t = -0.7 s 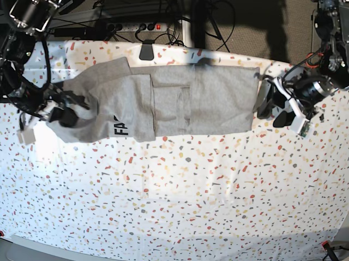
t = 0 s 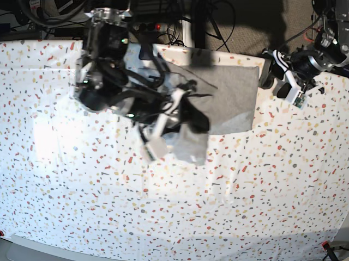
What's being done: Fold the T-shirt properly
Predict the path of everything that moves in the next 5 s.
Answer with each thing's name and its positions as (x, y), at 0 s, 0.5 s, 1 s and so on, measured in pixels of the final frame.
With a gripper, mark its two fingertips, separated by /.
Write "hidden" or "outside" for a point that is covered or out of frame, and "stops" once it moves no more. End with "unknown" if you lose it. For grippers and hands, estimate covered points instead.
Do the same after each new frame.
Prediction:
grey printed T-shirt: (192, 104) (202, 103) (213, 101) (215, 101) (215, 101) (216, 108) (212, 121) (203, 122) stops
robot's left gripper: (275, 93)/(262, 84) (275, 92)/(262, 83) (293, 93)/(279, 84) (288, 102)/(284, 100) (255, 85)/(255, 84) (255, 97)/(255, 97) (229, 133)/(229, 133) (227, 166)/(227, 166) (262, 118)/(262, 118) (295, 33)/(295, 33) outside
robot's right gripper: (210, 136)/(208, 137) (259, 118)/(257, 120) (290, 115)/(281, 129) (218, 155)/(216, 157) (184, 140)/(183, 140) (173, 134)/(173, 134) (192, 99)/(191, 99) (189, 109)/(188, 109) (106, 82)/(105, 83) (88, 8)/(87, 8) outside

